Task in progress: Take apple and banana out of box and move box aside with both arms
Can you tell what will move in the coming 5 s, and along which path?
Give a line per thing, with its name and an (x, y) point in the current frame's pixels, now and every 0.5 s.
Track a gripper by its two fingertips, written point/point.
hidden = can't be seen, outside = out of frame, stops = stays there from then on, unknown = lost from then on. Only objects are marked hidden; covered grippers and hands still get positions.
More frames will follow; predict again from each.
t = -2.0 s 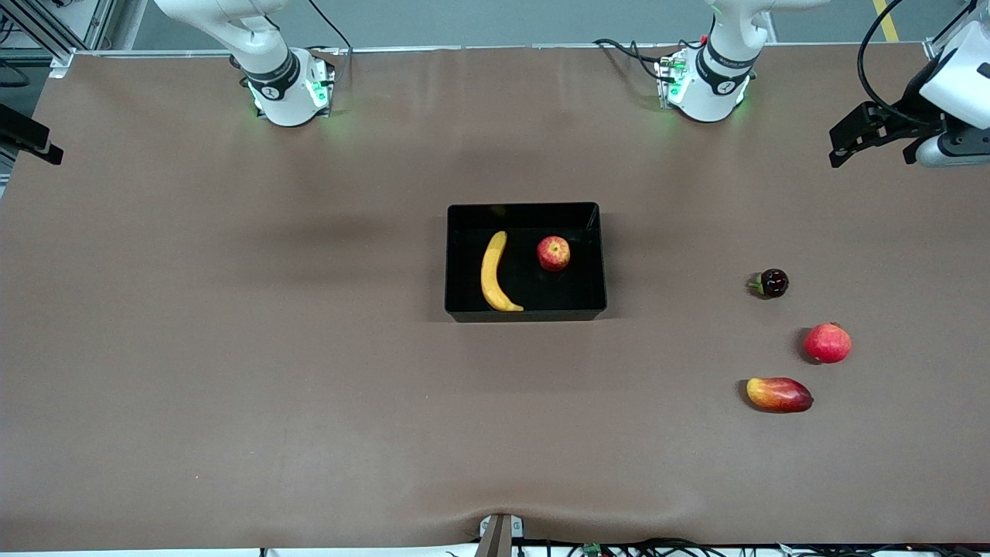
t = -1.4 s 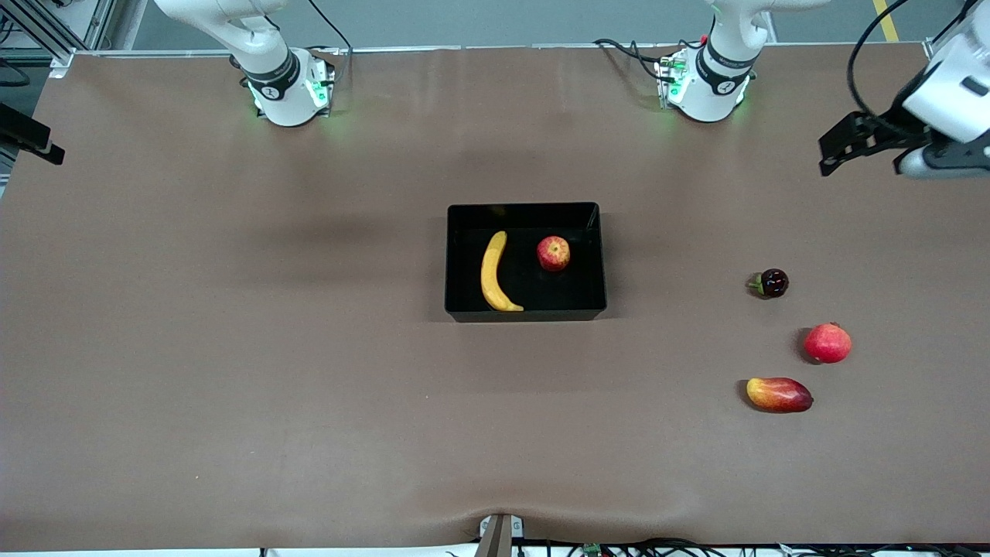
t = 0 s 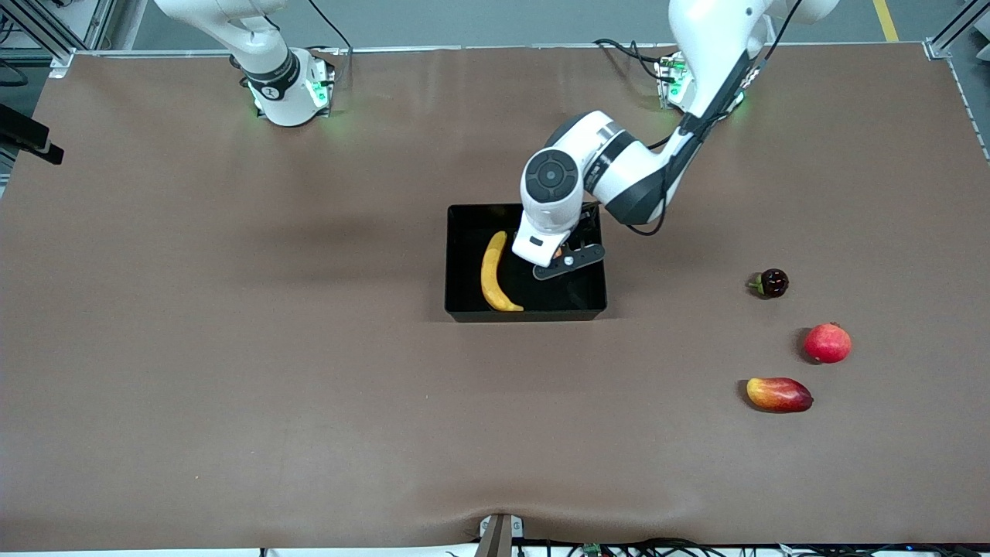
red apple: (554, 252) (554, 252) (554, 253) (585, 269) (655, 301) (711, 323) (744, 333) (767, 340) stops
robot's left gripper: (533, 248)/(574, 233) (534, 258)/(571, 243) (534, 263)/(561, 252) (548, 267)/(580, 254) (646, 307)/(683, 295) (701, 331)/(733, 319) (733, 339)/(763, 330) (753, 345)/(783, 337) (737, 345)/(781, 335) (612, 297)/(659, 287) (506, 282)/(550, 274)

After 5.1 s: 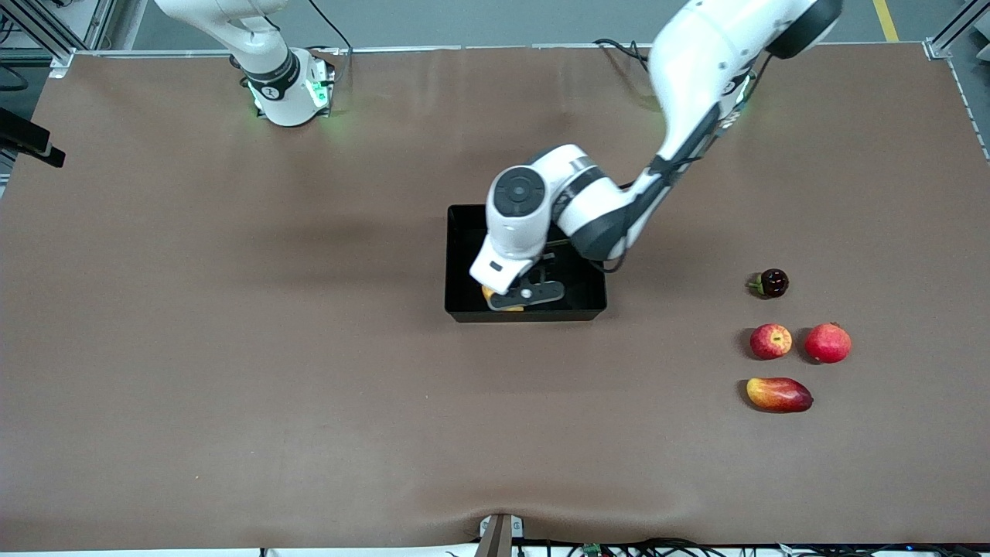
yellow banana: (495, 274) (495, 274) (495, 274) (494, 276) (520, 283) (590, 294) (659, 305) (705, 313) (718, 339) stops
black box: (524, 261) (524, 261) (524, 261) (525, 263) (526, 265) (526, 265) (526, 266) (526, 266) (526, 266) (526, 266) (474, 270)
robot's left gripper: (492, 286)/(535, 278) (476, 288)/(516, 282) (472, 289)/(510, 284) (479, 290)/(505, 286) (481, 290)/(499, 287) (527, 282)/(548, 279) (650, 316)/(671, 314) (690, 341)/(709, 339) (699, 351)/(717, 351) (698, 356)/(726, 356) (723, 357)/(775, 356)
robot's right gripper: outside/(61, 160) outside/(61, 160) outside/(61, 160) outside/(62, 160) (5, 166)/(69, 168) (82, 211)/(136, 209) (229, 247)/(272, 235) (375, 269)/(419, 261) (433, 278)/(474, 273) (440, 280)/(464, 279) (447, 272)/(449, 272)

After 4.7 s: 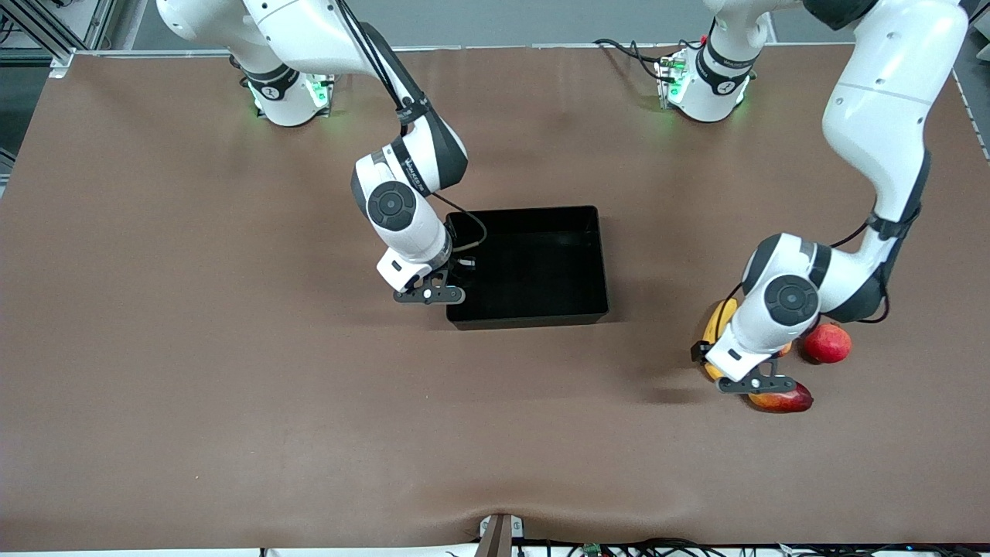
black box: (526, 266) (438, 273) (350, 280) (261, 286) (232, 288) stops
robot's left gripper: (705, 362)/(745, 361) (741, 339)/(800, 335) (783, 268)/(852, 262) (824, 206)/(895, 200) (831, 174)/(901, 167) (828, 172)/(897, 166) (821, 172)/(890, 166) (817, 173)/(884, 168) (820, 159)/(888, 154) (825, 158)/(893, 153) (835, 158)/(902, 151)
robot's right gripper: (449, 279)/(460, 278) (424, 267)/(427, 267) (295, 280)/(298, 280) (171, 296)/(174, 296) (143, 298)/(146, 298) (145, 298)/(158, 297) (88, 312)/(130, 300) (34, 319)/(89, 299) (15, 262)/(68, 235) (29, 185)/(90, 176) (32, 160)/(96, 154)

